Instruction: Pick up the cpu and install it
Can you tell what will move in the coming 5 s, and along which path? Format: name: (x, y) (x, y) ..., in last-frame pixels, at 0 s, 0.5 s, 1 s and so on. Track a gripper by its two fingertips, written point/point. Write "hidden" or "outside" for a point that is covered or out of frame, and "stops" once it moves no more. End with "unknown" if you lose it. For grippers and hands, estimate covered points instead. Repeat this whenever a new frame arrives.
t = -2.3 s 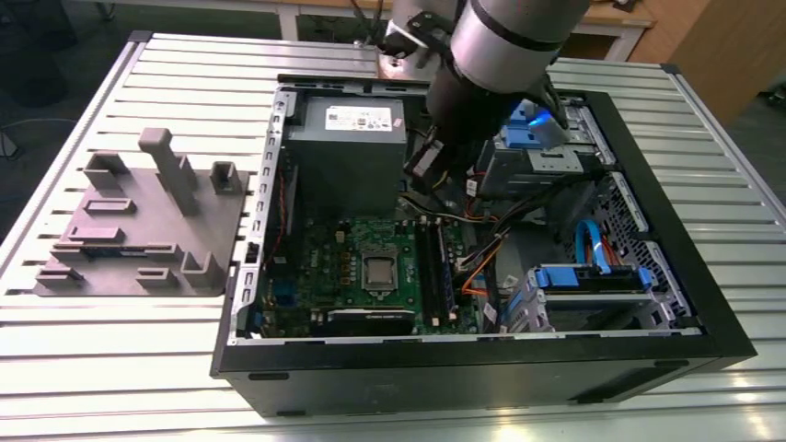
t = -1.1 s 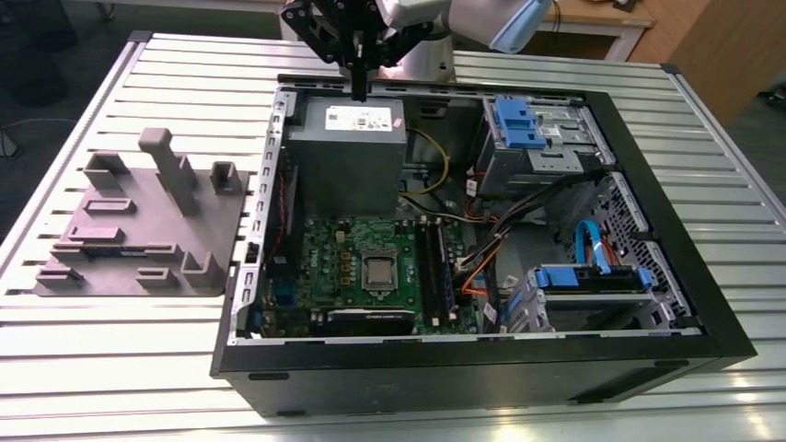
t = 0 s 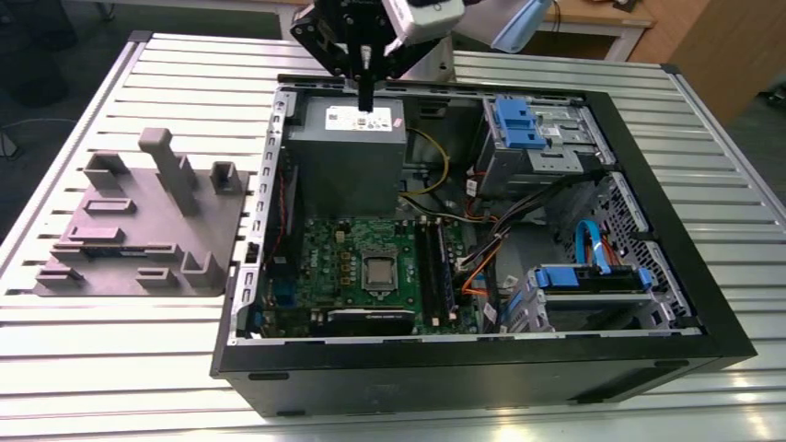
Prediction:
gripper: (369, 110)/(369, 110) (377, 121)/(377, 121) (378, 130)/(378, 130) (378, 135)/(378, 135) (377, 142)/(377, 142) (378, 158)/(378, 158) (378, 164)/(378, 164) (377, 167)/(377, 167) (377, 172)/(376, 172) (379, 181)/(378, 181) (388, 183)/(388, 183)

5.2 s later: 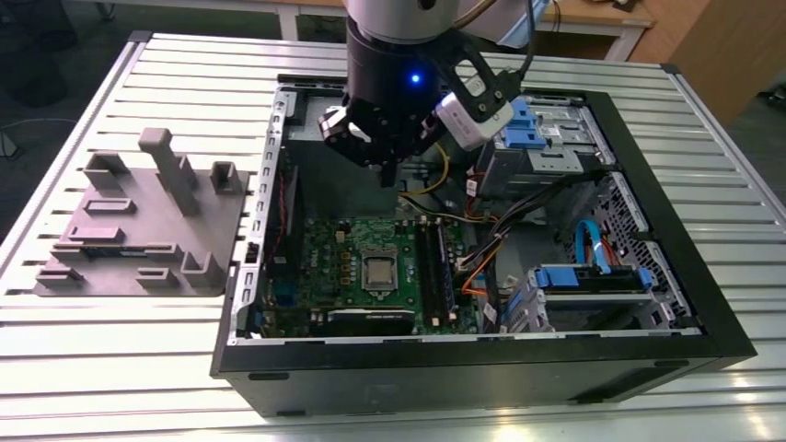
gripper: (388, 183)/(388, 183) (388, 182)/(388, 182) (388, 182)/(388, 182) (388, 183)/(387, 183) (390, 187)/(390, 187) (407, 191)/(407, 191) (418, 194)/(418, 194) (418, 197)/(417, 197) (417, 200)/(417, 200) (426, 203)/(426, 204) (428, 211)/(428, 211)

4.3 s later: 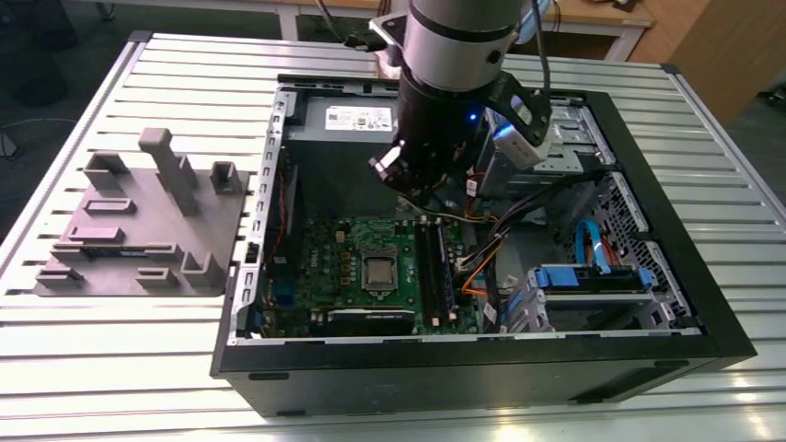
gripper: (422, 202)/(422, 202) (428, 209)/(428, 209) (427, 213)/(427, 213) (426, 212)/(426, 212) (425, 209)/(424, 209) (423, 212)/(423, 212) (421, 213)/(421, 213) (418, 213)/(418, 213) (417, 215)/(417, 215) (417, 218)/(417, 218) (416, 221)/(416, 221)

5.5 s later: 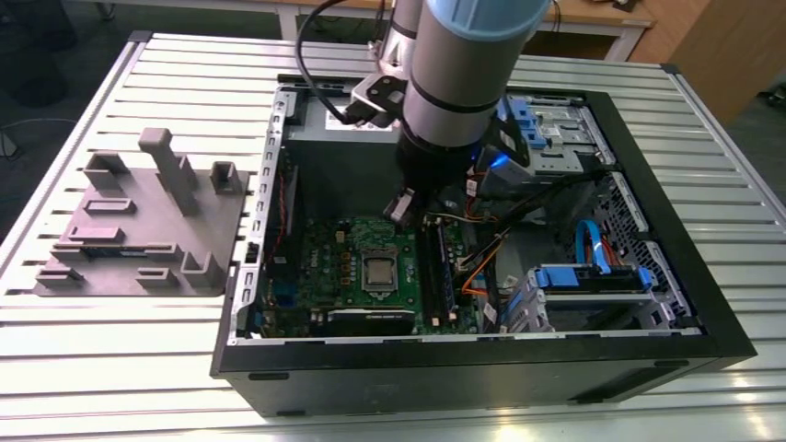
gripper: (416, 225)/(415, 225) (415, 232)/(414, 232) (414, 238)/(414, 238) (413, 241)/(413, 241) (413, 245)/(413, 245) (413, 247)/(413, 247) (413, 250)/(413, 250) (412, 251)/(412, 251) (411, 252)/(411, 252) stops

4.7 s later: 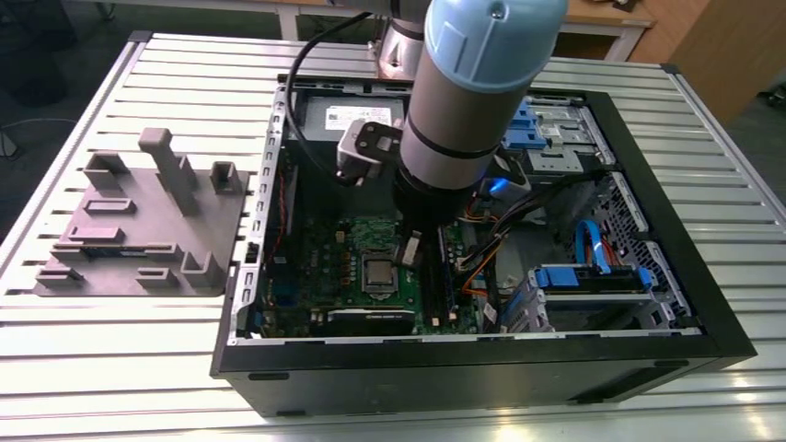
gripper: (411, 257)/(411, 257) (410, 259)/(410, 260) (410, 262)/(410, 263) (409, 266)/(409, 266) (409, 268)/(409, 268) (407, 271)/(407, 272) (406, 275)/(406, 275) (406, 279)/(406, 279) stops

